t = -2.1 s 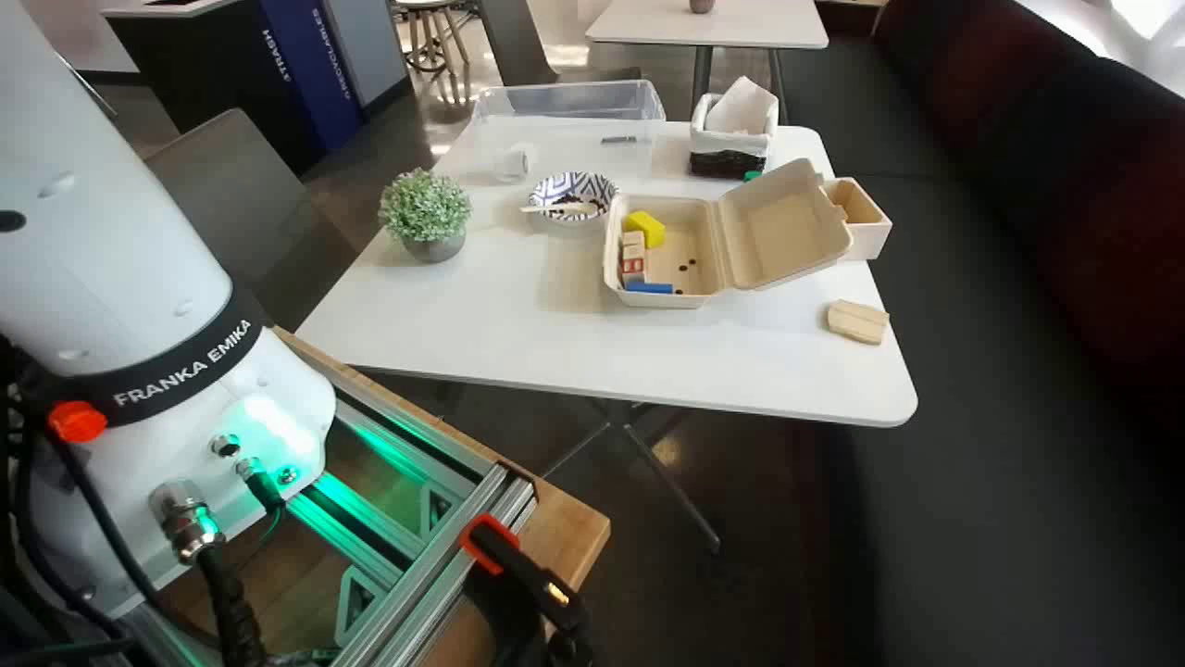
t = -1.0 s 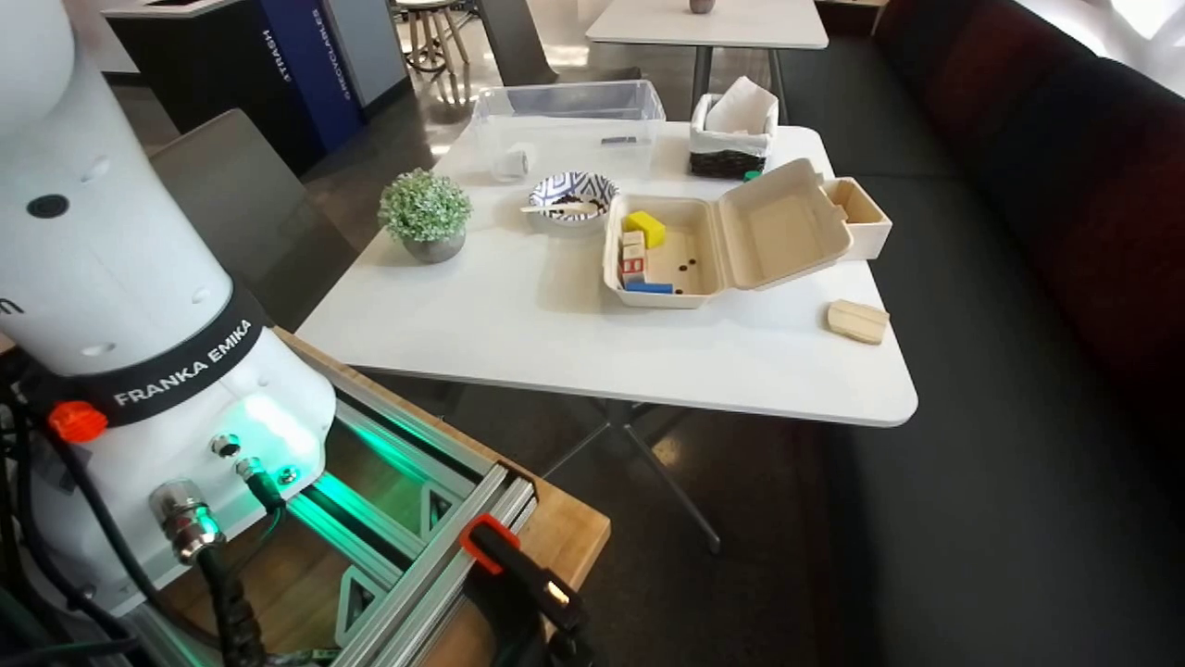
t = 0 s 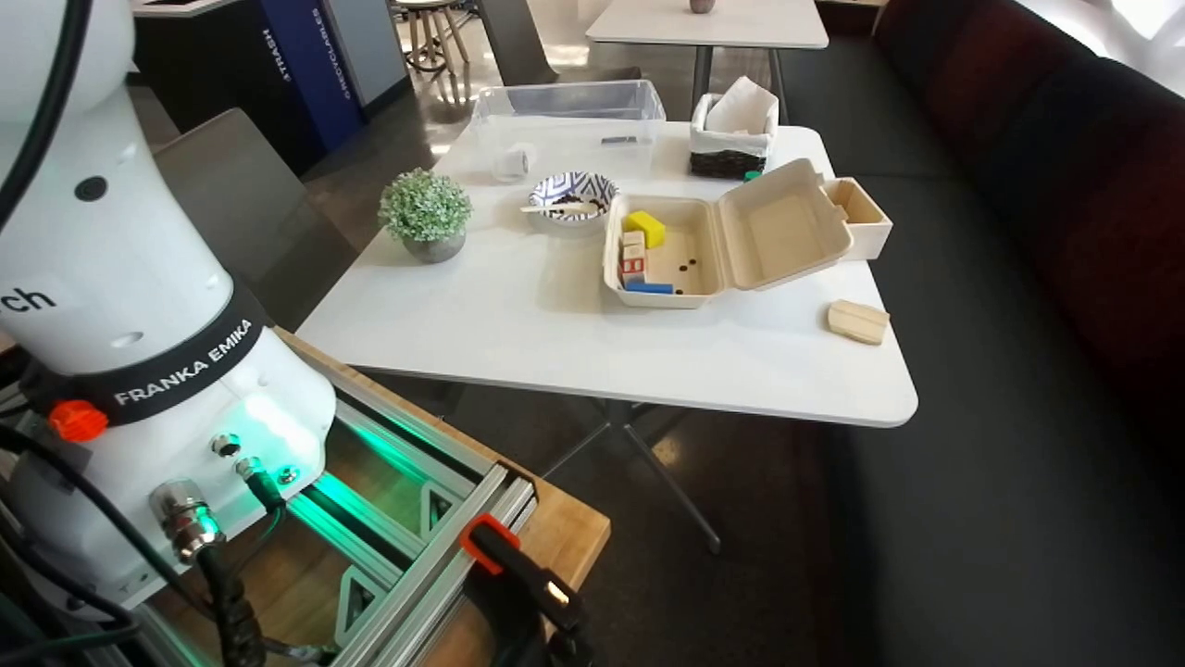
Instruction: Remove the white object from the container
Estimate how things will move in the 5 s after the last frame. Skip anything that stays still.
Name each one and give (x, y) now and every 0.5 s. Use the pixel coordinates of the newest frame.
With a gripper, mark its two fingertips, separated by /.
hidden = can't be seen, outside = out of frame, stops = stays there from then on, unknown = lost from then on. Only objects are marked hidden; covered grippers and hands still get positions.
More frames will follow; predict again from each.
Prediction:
gripper: outside outside (515, 2)/(455, 23) (534, 38)/(480, 53) (553, 72)/(504, 82) (562, 98)/(515, 107) (562, 102)/(514, 110) (560, 127)/(515, 133) (545, 147)/(526, 149) (533, 148)/(525, 148) (523, 151)/(507, 151)

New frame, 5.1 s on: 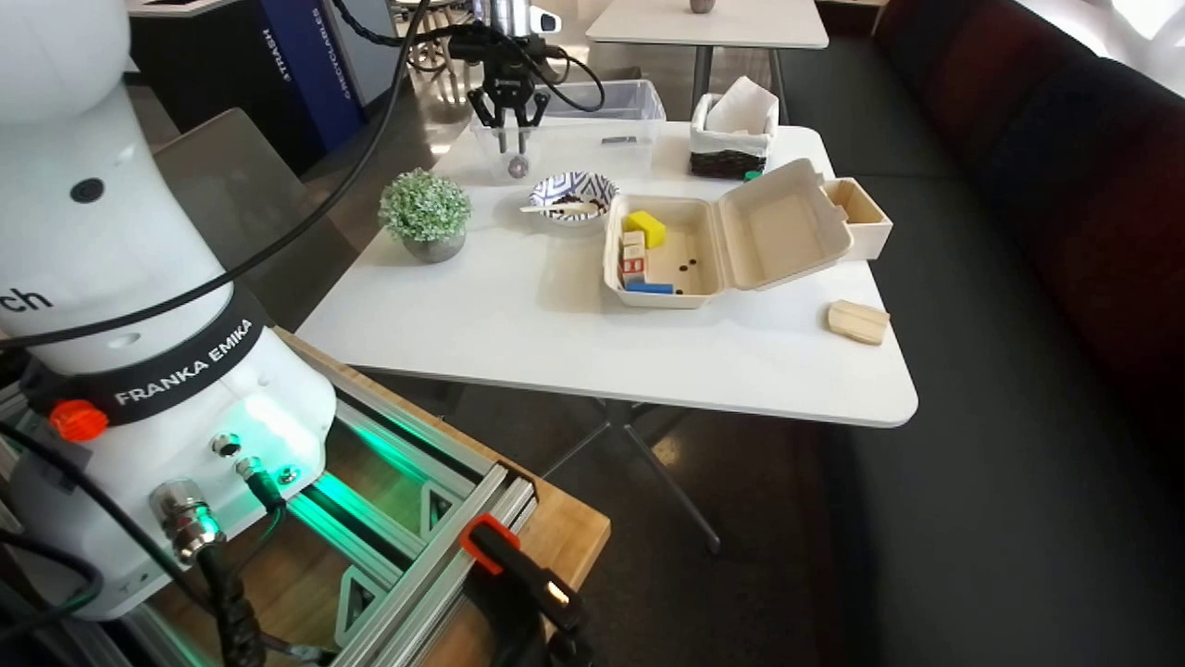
white coffee pod with brown lid: (517, 165) (517, 169) (519, 169) (518, 168) (512, 168) (509, 169) (510, 168) (511, 166) (512, 163) (514, 154) (522, 120)
gripper: (523, 152)/(505, 151) (525, 153)/(496, 149) (521, 157)/(501, 152) (528, 159)/(491, 149) (525, 163)/(492, 153) (526, 168)/(503, 162) (525, 167)/(503, 163) (527, 171)/(505, 168) (526, 170)/(506, 169) (528, 164)/(509, 163) (535, 126)/(516, 126)

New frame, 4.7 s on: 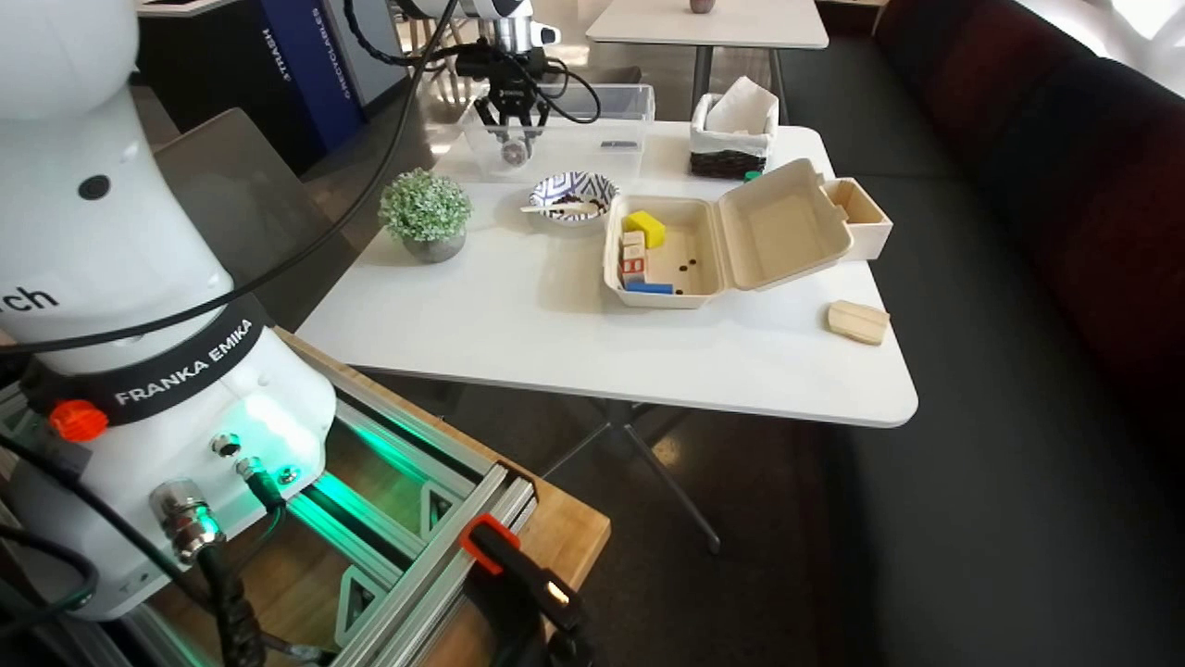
white coffee pod with brown lid: (515, 150) (525, 105) (531, 59) (523, 52) (561, 48) (609, 77) (637, 115) (649, 132) (667, 152) (677, 179) (677, 199)
gripper: (529, 155)/(510, 155) (542, 109)/(523, 111) (555, 68)/(533, 76) (550, 63)/(527, 75) (570, 57)/(547, 71) (647, 81)/(622, 98) (670, 137)/(646, 151) (673, 135)/(649, 149) (693, 161)/(668, 172) (697, 192)/(673, 201) (695, 208)/(668, 215)

